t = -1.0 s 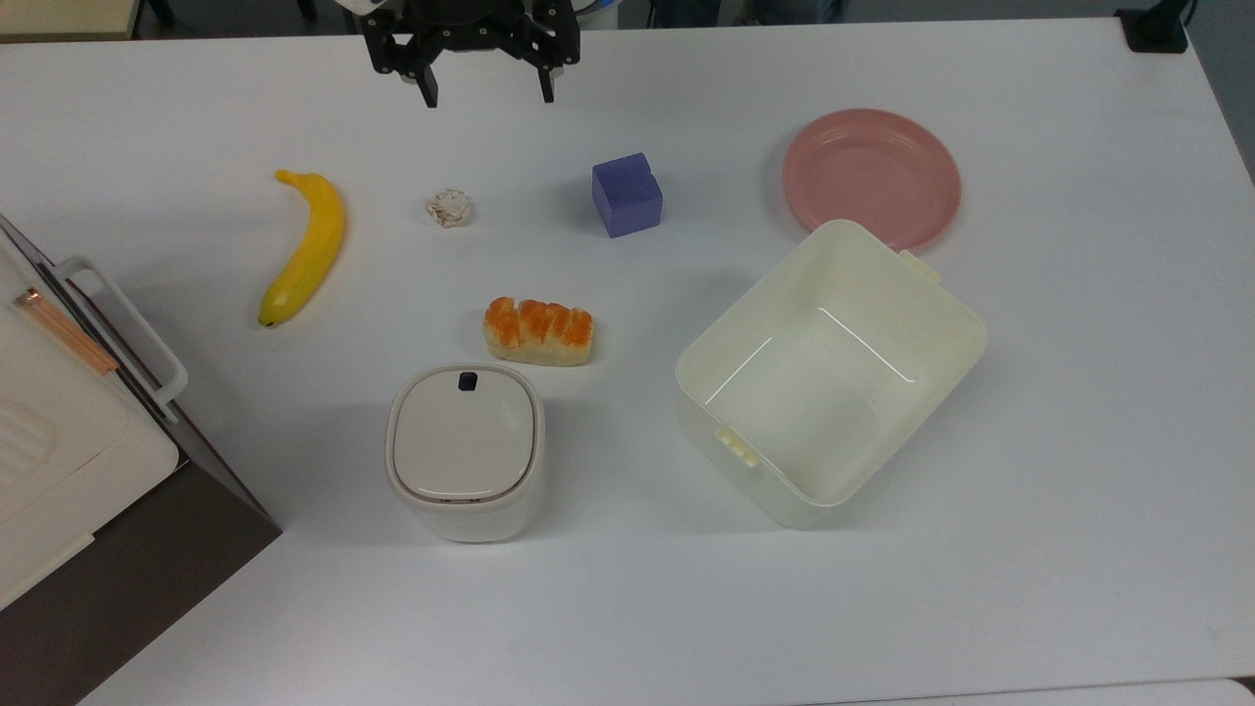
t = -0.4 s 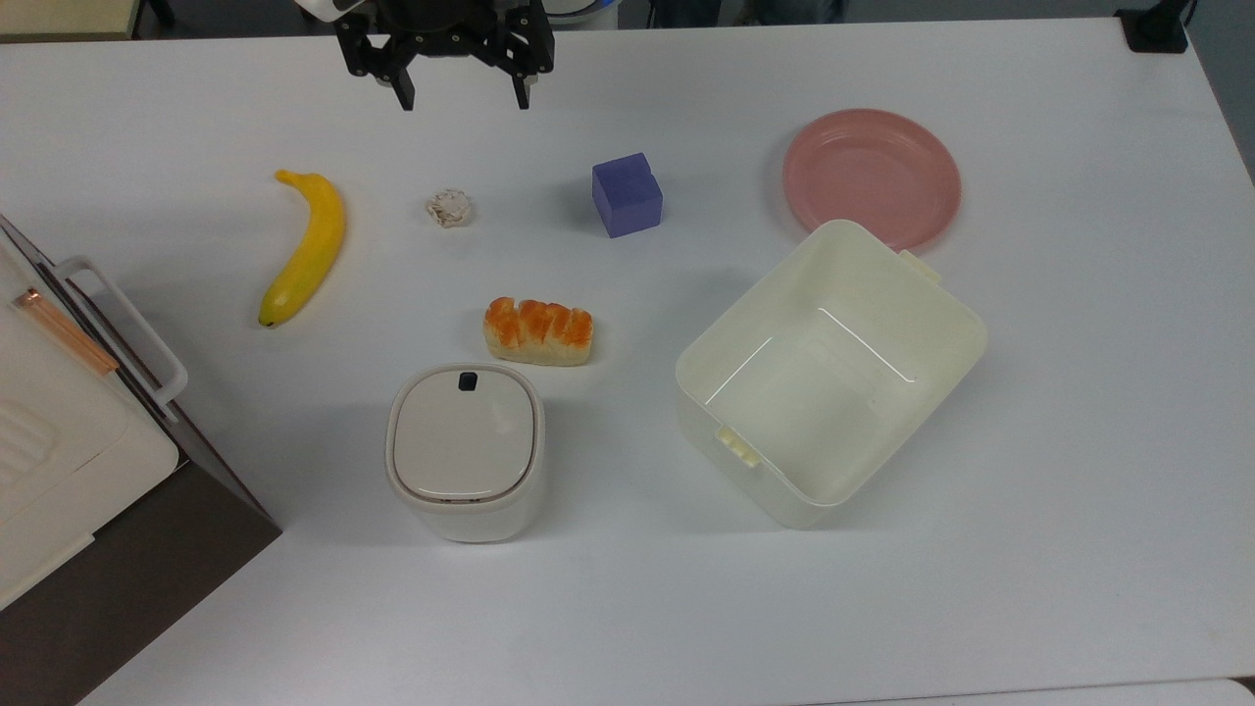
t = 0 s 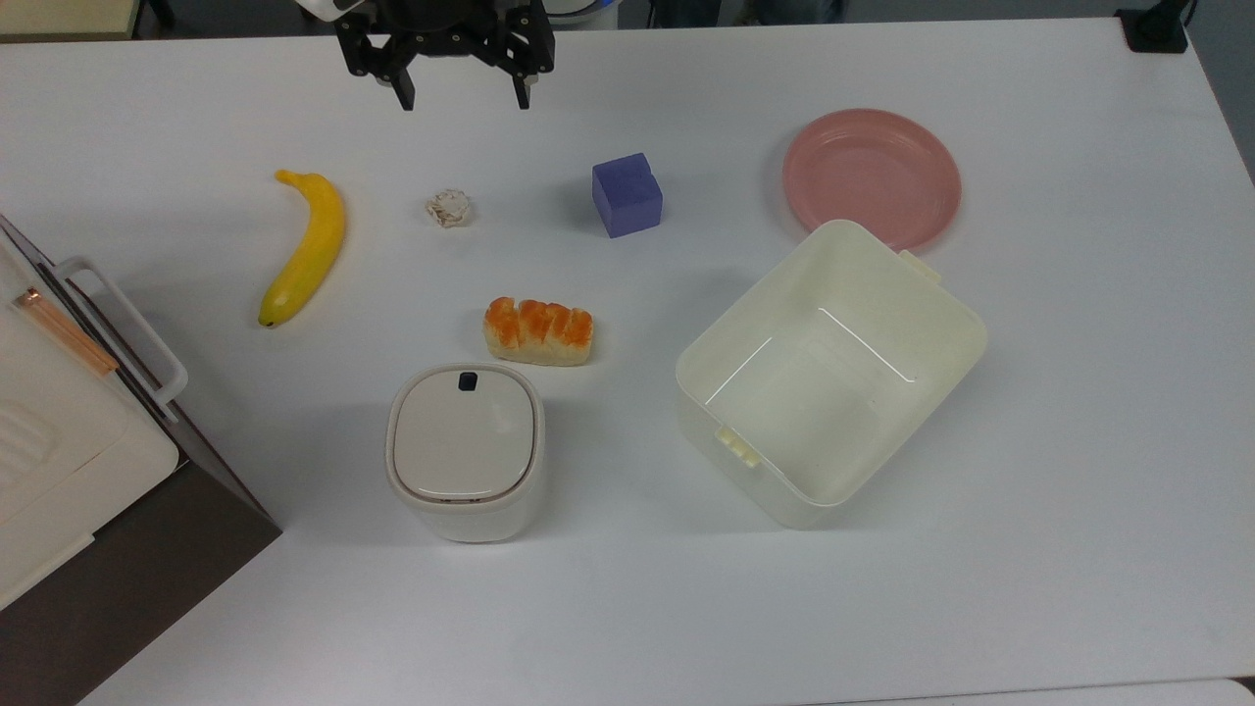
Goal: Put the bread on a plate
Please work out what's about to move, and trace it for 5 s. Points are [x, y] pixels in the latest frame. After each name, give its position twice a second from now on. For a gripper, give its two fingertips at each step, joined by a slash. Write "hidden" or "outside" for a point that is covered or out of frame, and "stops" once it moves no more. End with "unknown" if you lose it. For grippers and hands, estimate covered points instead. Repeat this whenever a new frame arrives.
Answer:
bread loaf with orange top: [539, 331] [539, 331] [539, 331] [539, 331] [539, 331] [539, 331] [539, 331] [539, 331] [539, 331] [543, 331] [587, 296]
gripper: [416, 103]/[520, 101] [410, 102]/[514, 101] [409, 102]/[513, 101] [409, 102]/[513, 101] [408, 130]/[514, 129] [416, 150]/[520, 149] [426, 245]/[518, 218] [479, 296]/[526, 228] [501, 350]/[532, 282] [525, 351]/[543, 305] [548, 326]/[565, 282]

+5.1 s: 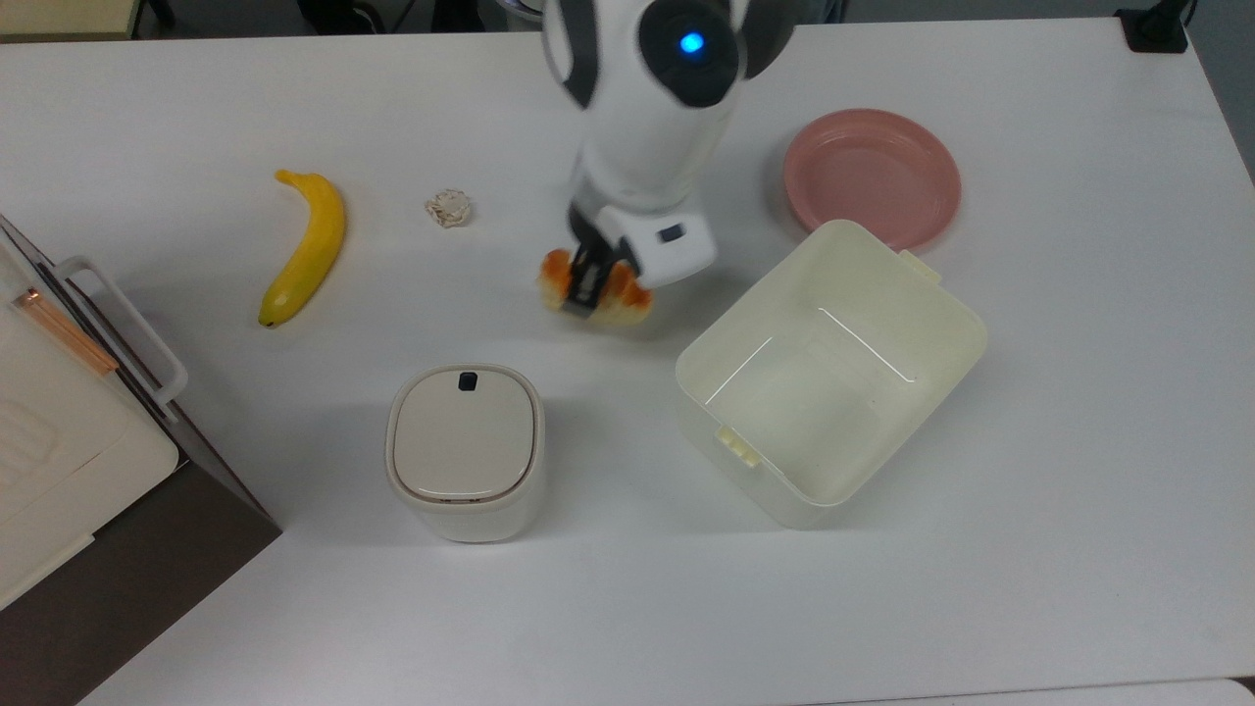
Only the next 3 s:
bread loaf with orange top: [596, 288] [755, 197] [867, 131] [832, 159] stops
gripper: [572, 309]/[588, 264] [741, 214]/[751, 168] [866, 142]/[873, 98] [864, 162]/[883, 97] [827, 159]/[858, 98] [597, 186]/[686, 172] [481, 189]/[580, 211]

